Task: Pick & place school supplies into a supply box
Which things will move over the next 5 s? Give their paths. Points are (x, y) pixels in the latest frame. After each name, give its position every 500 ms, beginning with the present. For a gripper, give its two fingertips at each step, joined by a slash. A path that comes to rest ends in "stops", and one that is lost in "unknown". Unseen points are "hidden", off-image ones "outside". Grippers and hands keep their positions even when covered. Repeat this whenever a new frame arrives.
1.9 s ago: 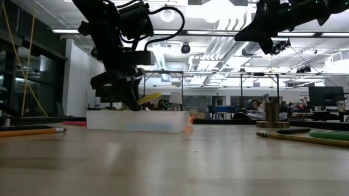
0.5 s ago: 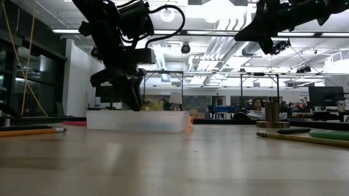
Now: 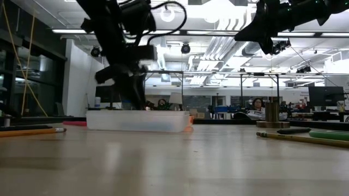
robot's left gripper: (147, 104)/(142, 107) (154, 70)/(152, 72) (121, 65)/(120, 65) (110, 54)/(111, 54) (101, 35)/(103, 33) (83, 42)/(85, 39) (74, 58)/(75, 55) (79, 77)/(81, 74) (82, 78)/(85, 74) (78, 81)/(80, 77) (75, 85)/(77, 81)
robot's right gripper: (233, 38)/(233, 38) (234, 39)/(234, 39) (234, 39)/(234, 39) (234, 39)/(234, 39) (234, 39)/(234, 39) (234, 39)/(234, 39) (234, 33)/(234, 33) (238, 30)/(238, 30) (251, 29)/(251, 29) (267, 29)/(267, 29) (310, 28)/(310, 28)

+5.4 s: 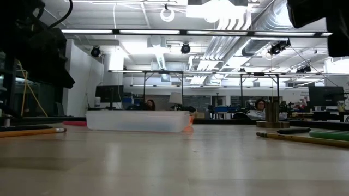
robot's right gripper: outside (346, 55)/(346, 55) (345, 89)/(345, 89) outside outside (336, 99)/(341, 103) (336, 114)/(340, 117) (332, 114)/(337, 117) (335, 115)/(340, 117) (330, 114)/(341, 118) (332, 121)/(343, 125)

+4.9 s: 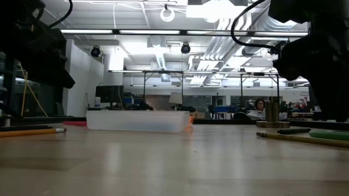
robot's right gripper: (330, 118)/(341, 122) (340, 132)/outside (341, 138)/outside outside outside outside outside outside (340, 119)/(343, 120) (329, 104)/(330, 105) (334, 110)/(343, 110)

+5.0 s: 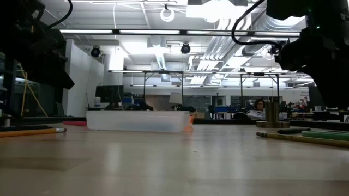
green-handled scissors: (334, 136) (334, 136) (334, 136) (336, 136) (331, 117) (326, 98) (300, 70) (267, 44) hidden hidden hidden
robot's right gripper: (334, 110)/(343, 110) (341, 135)/(348, 133) (341, 146)/(348, 142) (343, 143)/(344, 143) (346, 134)/(346, 134) (330, 109)/(331, 109) (275, 75)/(275, 75) (232, 31)/(232, 31) outside outside outside

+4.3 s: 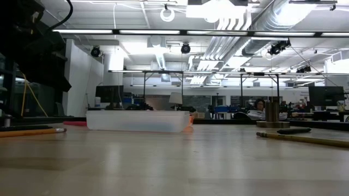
green-handled scissors: hidden hidden hidden (220, 3) (218, 10) (212, 23) (194, 21) (163, 28) (144, 41) (147, 67) (151, 75)
robot's left gripper: (70, 90)/(72, 88) (70, 90)/(72, 88) (70, 90)/(72, 87) (70, 90)/(72, 87) (70, 90)/(72, 87) (70, 90)/(72, 87) (69, 91)/(72, 88) (68, 92)/(70, 89) (68, 92)/(70, 89) (76, 83)/(79, 81) (84, 75)/(86, 71)
robot's right gripper: outside outside outside outside (214, 5)/(214, 5) (208, 13)/(208, 13) (196, 13)/(196, 13) (161, 15)/(161, 15) (142, 31)/(142, 31) (143, 56)/(143, 56) (146, 65)/(146, 65)

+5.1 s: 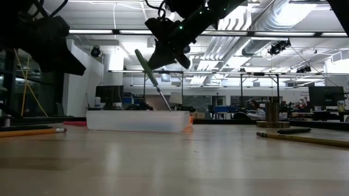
green-handled scissors: (152, 77) (148, 81) (145, 84) (146, 87) (147, 87) (148, 84) (153, 83) (156, 91) (156, 97) (157, 98) (161, 104)
translucent plastic supply box: (139, 121) (140, 121) (141, 121) (149, 122) (153, 122) (153, 122) (154, 122) (157, 122) (165, 122) (168, 122) (176, 122)
robot's left gripper: (85, 74)/(87, 70) (85, 61)/(85, 56) (80, 64)/(80, 59) stops
robot's right gripper: (147, 68)/(147, 68) (146, 71)/(146, 71) (140, 77)/(140, 77) (138, 82)/(138, 82) (137, 82)/(137, 82) (136, 80)/(136, 80) (141, 79)/(141, 79) (142, 87)/(142, 87) (141, 96)/(141, 96) (142, 96)/(142, 96) (145, 104)/(145, 104)

